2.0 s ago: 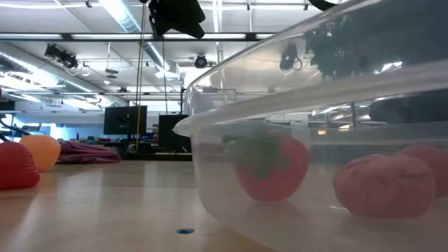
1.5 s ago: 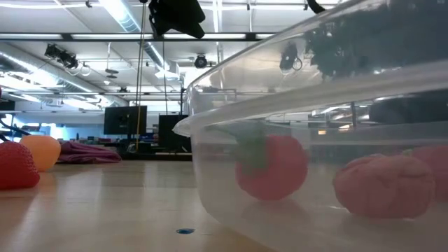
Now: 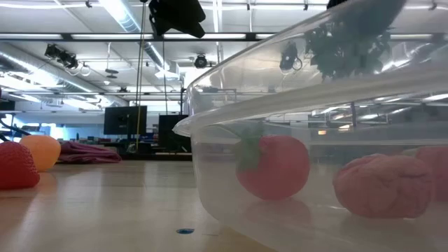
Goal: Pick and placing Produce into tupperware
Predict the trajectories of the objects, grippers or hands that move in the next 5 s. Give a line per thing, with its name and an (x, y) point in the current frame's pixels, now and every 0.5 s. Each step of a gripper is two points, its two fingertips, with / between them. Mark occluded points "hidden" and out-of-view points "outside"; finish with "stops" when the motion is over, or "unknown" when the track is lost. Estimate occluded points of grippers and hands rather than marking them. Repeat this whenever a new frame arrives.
reddish round produce: (437, 172) (437, 172) (437, 172) (430, 172) stops
brown potato: hidden (426, 62) (435, 99) hidden hidden hidden hidden hidden hidden hidden hidden
robot's right gripper: outside outside/(388, 96) outside/(399, 135) (442, 30)/(352, 105) outside/(408, 31) outside/(414, 85) outside/(421, 141) outside/(418, 152) outside/(411, 164) (434, 160)/(410, 155) (389, 24)/(370, 61)

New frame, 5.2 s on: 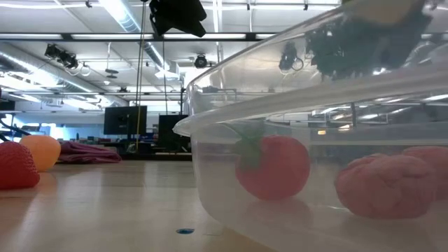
pink wrinkled produce: (386, 186) (378, 186) (370, 186) (359, 184) (395, 195) stops
reddish round produce: (427, 172) (426, 172) (424, 171) (416, 172) (417, 172) (415, 172) stops
yellow toy pineapple: (384, 4) (370, 61) (356, 118) (362, 137) (367, 153) (363, 154) (359, 155) stops
robot's left gripper: (204, 34)/(204, 20) (205, 33)/(206, 18) (205, 33)/(206, 18) (204, 34)/(205, 19) (204, 34)/(205, 19) (152, 38)/(149, 15) (29, 43)/(8, 12) (23, 120)/outside (35, 121)/(20, 115) (33, 122)/(12, 115) (35, 123)/(10, 114)
robot's right gripper: outside/(372, 18) outside/(358, 29) (423, 133)/(365, 159) (426, 160)/(360, 171) (407, 99)/(344, 134) outside outside outside outside outside outside

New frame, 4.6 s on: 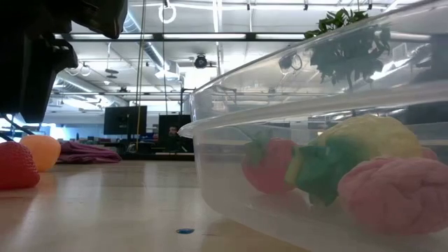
large red strawberry: (11, 166) (11, 166) (11, 166) (15, 165) (18, 165) (22, 164) (37, 156) (143, 83) (245, 7) (286, 0) (300, 20)
robot's left gripper: (35, 123)/(12, 114) (44, 123)/(22, 116) (25, 125)/outside (29, 147)/outside (23, 169)/outside (22, 178)/outside (37, 172)/(14, 184) (149, 107)/(143, 97) (247, 35)/(248, 8) (293, 26)/outside (306, 70)/(314, 17)

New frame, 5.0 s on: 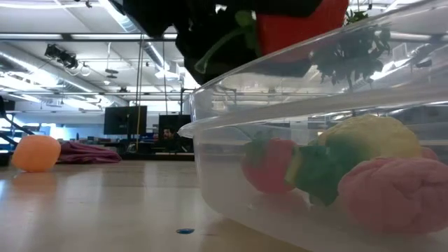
yellow toy pineapple: (359, 155) (359, 155) (365, 155) (374, 154) (378, 154) stops
large red strawberry: (300, 20) (295, 37) (281, 80) (262, 140) (255, 165) stops
robot's left gripper: (306, 70)/(314, 17) (300, 72)/(296, 19) (297, 93)/(296, 52) (300, 35)/outside (125, 61)/(116, 59) (47, 106)/(14, 111) (34, 111)/(3, 119) (49, 98)/(21, 105) (55, 43)/(50, 38) (10, 77)/(18, 81) (28, 100)/(43, 97)

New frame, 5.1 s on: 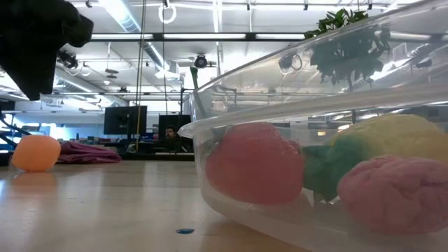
toy orange: (36, 153) (36, 153) (36, 153) (36, 153) (36, 153) (36, 153) (36, 153) (35, 153) (28, 153) (33, 152) (53, 138)
robot's left gripper: (35, 100)/(48, 95) (52, 99)/(51, 94) (50, 99)/(31, 98) (51, 99)/(24, 99) (52, 116)/(14, 117) (58, 128)/(19, 129) (66, 130)/(20, 131) (63, 134)/(13, 134) (56, 150)/(6, 149) (54, 154)/(8, 153) (66, 145)/(32, 146)

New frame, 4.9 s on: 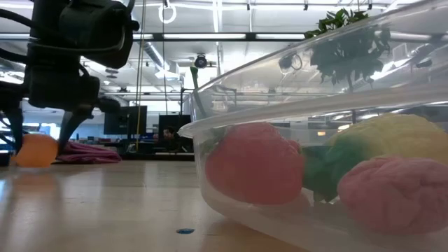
toy orange: (36, 150) (120, 90) hidden (309, 65) (312, 83) (318, 113) (323, 142) (323, 154) (320, 154) stops
robot's left gripper: (54, 152)/(18, 152) (131, 92)/(102, 97) outside outside (313, 73)/(266, 68) (333, 66)/(274, 66) (246, 63)/(222, 65) (64, 61)/(32, 57) outside outside outside

